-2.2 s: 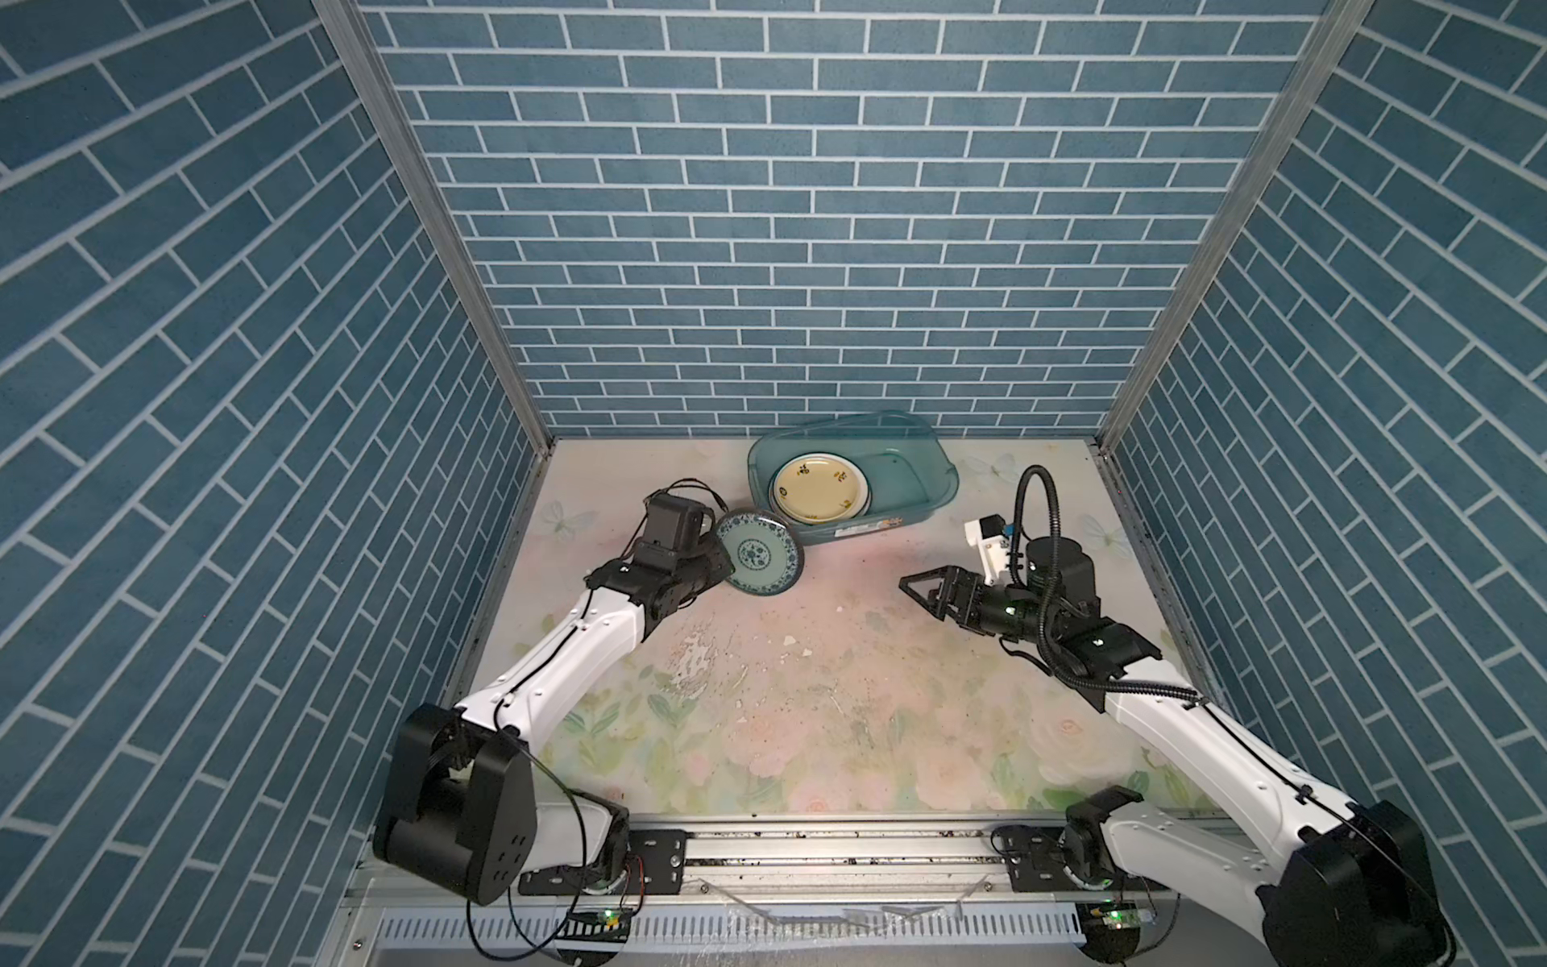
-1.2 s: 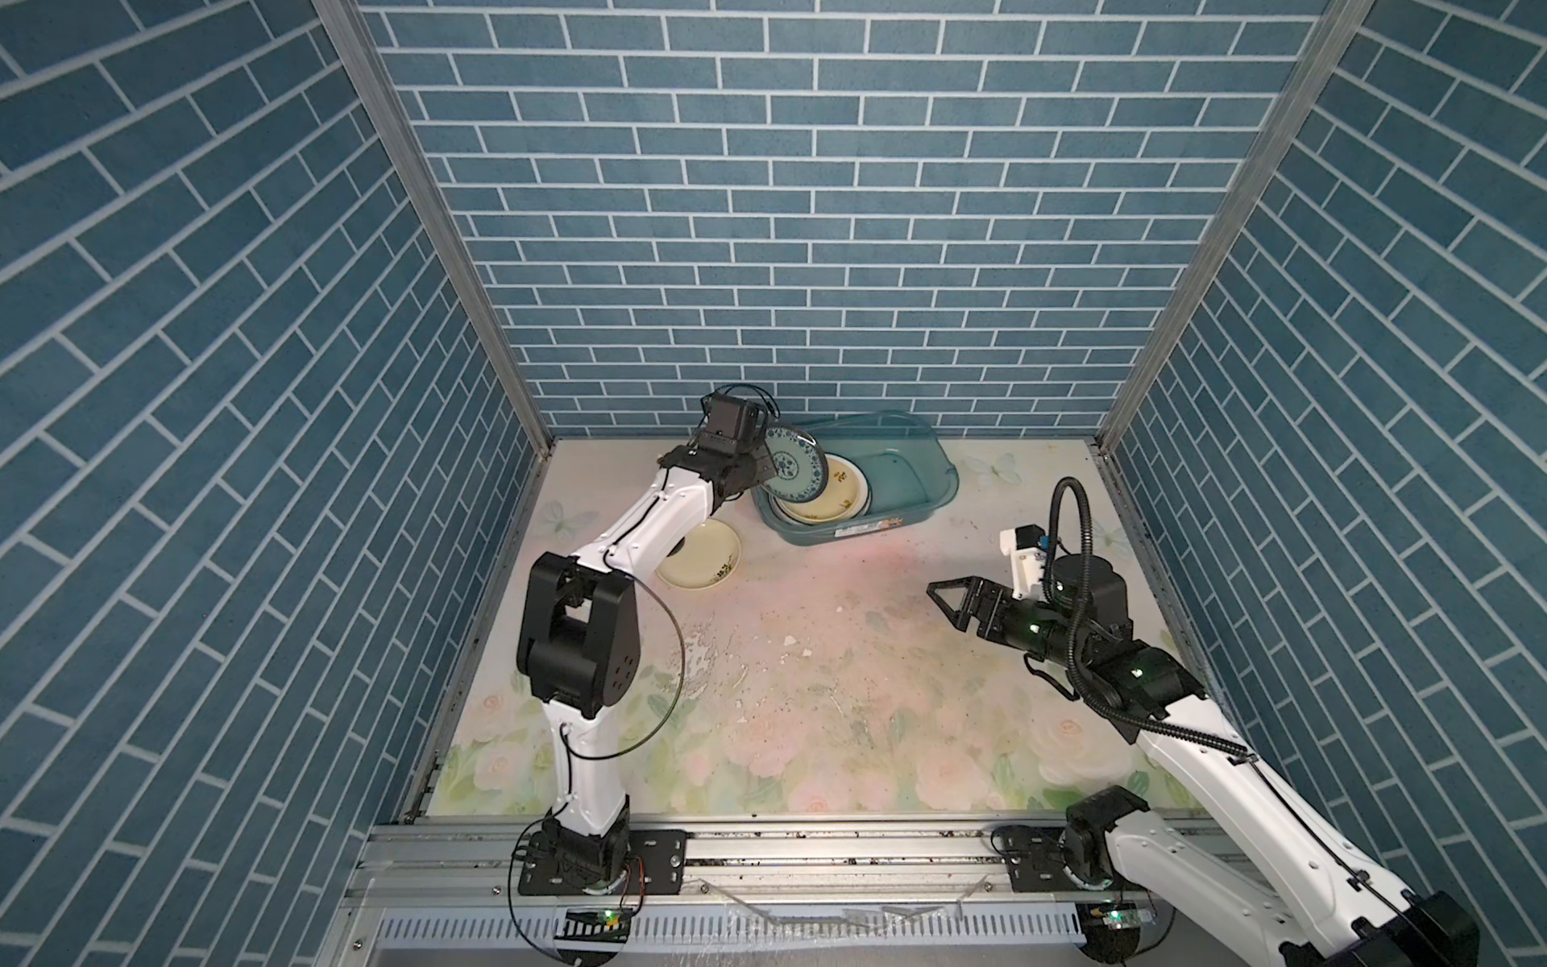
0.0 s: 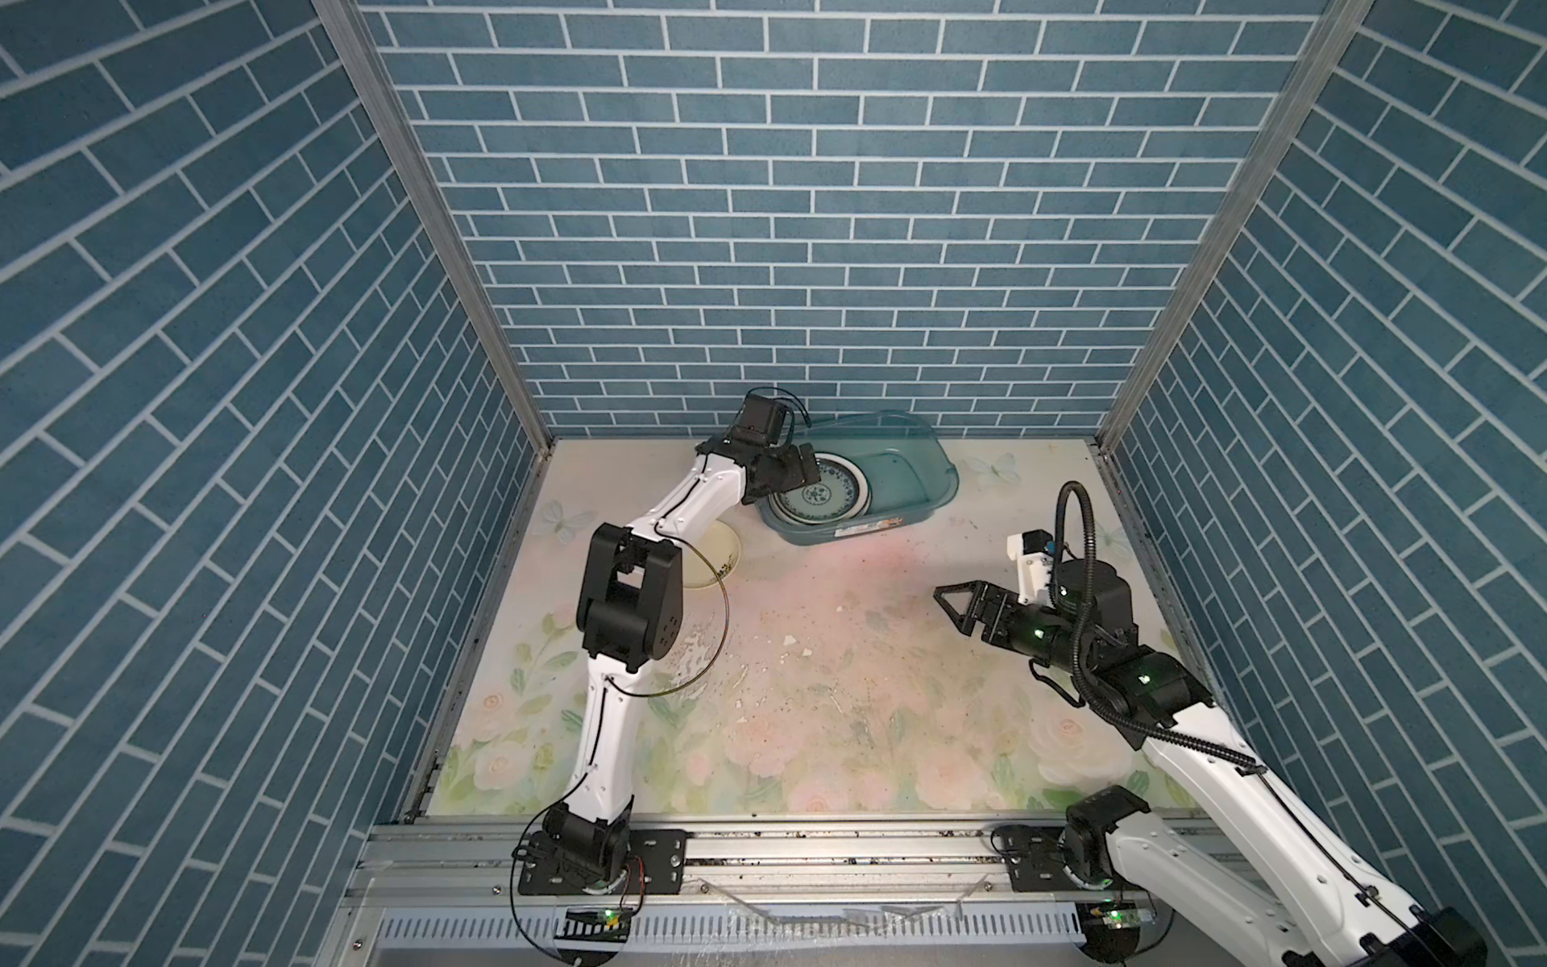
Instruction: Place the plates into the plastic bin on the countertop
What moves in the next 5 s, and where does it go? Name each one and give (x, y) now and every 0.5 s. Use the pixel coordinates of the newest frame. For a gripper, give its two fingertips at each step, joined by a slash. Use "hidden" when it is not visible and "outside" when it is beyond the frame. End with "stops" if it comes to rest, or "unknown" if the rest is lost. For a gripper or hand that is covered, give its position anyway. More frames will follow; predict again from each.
left gripper: (810, 450)/(817, 479) (777, 446)/(787, 475) (715, 474)/(732, 507) (682, 510)/(701, 544) (677, 527)/(692, 561) (677, 529)/(687, 565) (685, 531)/(688, 561) (680, 546)/(687, 561) (683, 556)/(690, 565) stops
right gripper: (935, 587)/(935, 595) (925, 589)/(925, 597) (890, 590)/(890, 597) (847, 596)/(847, 603) (837, 597)/(837, 604) (842, 593)/(842, 601) (852, 594)/(852, 601) (861, 593)/(861, 600) (873, 592)/(873, 600) stops

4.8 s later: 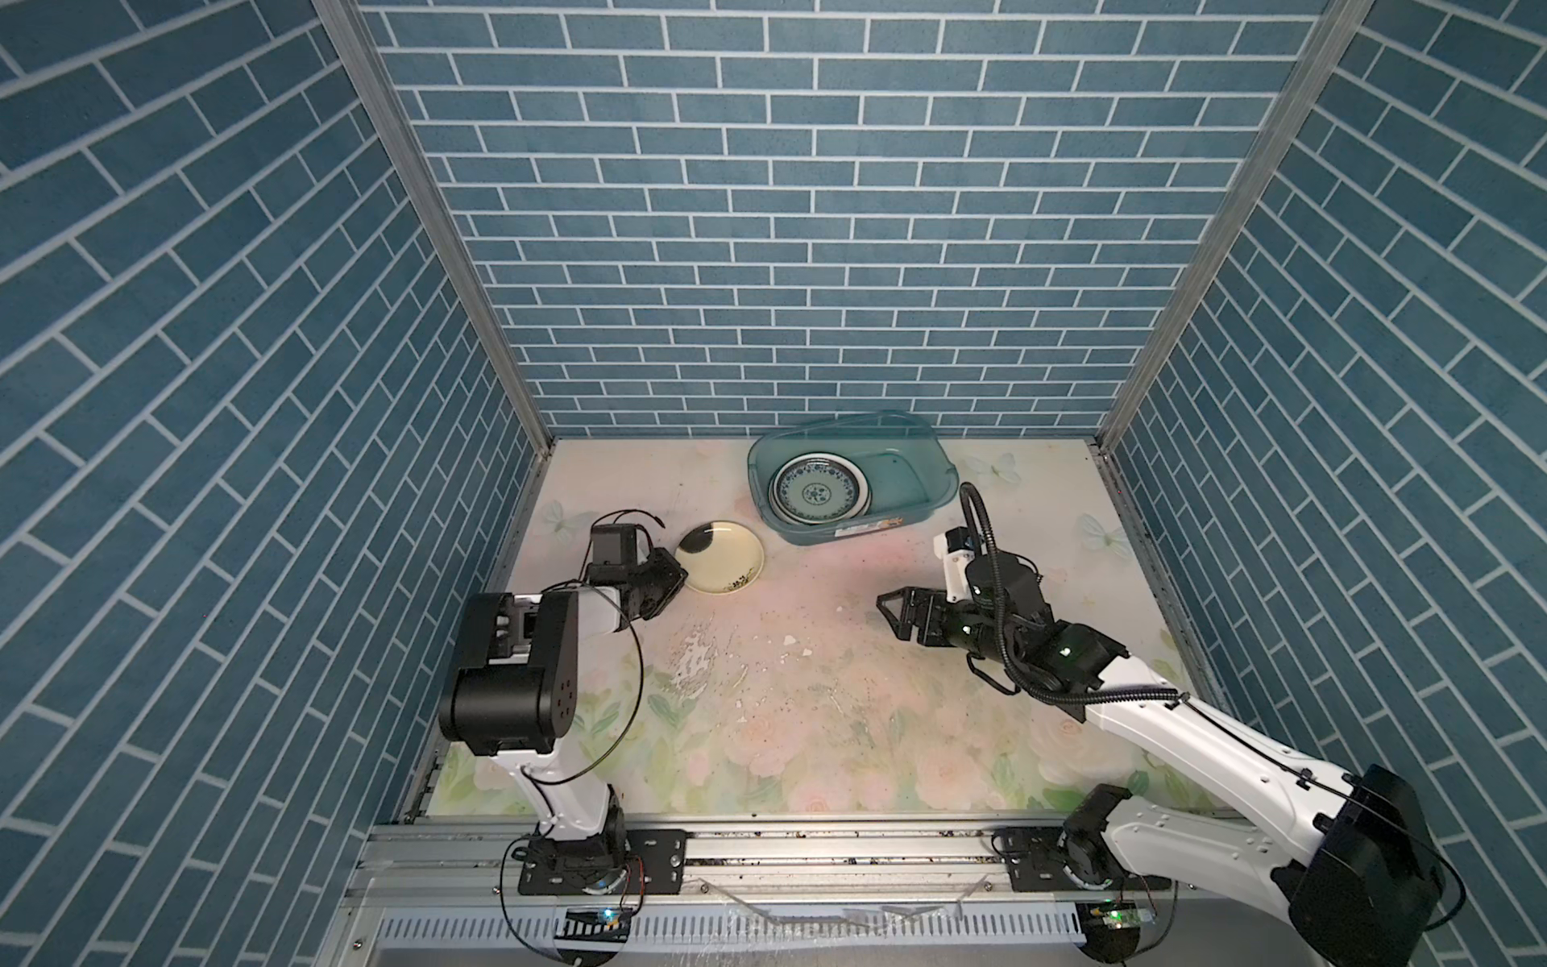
cream plate with dark patch: (720, 556) (711, 539) (737, 519) (764, 498) (793, 489) (809, 489) stops
left gripper: (679, 566)/(686, 575) (670, 551)/(674, 561) (695, 529)/(700, 539) (720, 508)/(725, 517) (757, 487)/(760, 497) (788, 469)/(789, 484) (800, 457)/(803, 480) (806, 457)/(809, 481) (814, 455)/(816, 479) (756, 488)/(761, 518) (675, 542)/(682, 576)
right gripper: (877, 595)/(877, 602) (877, 595)/(877, 602) (886, 590)/(887, 598) (894, 585)/(897, 595) (910, 585)/(912, 595) (918, 588)/(919, 598) (925, 589)/(925, 598) (934, 587)/(936, 597) (949, 584)/(949, 595) (997, 577)/(991, 592) (1044, 570)/(1031, 584)

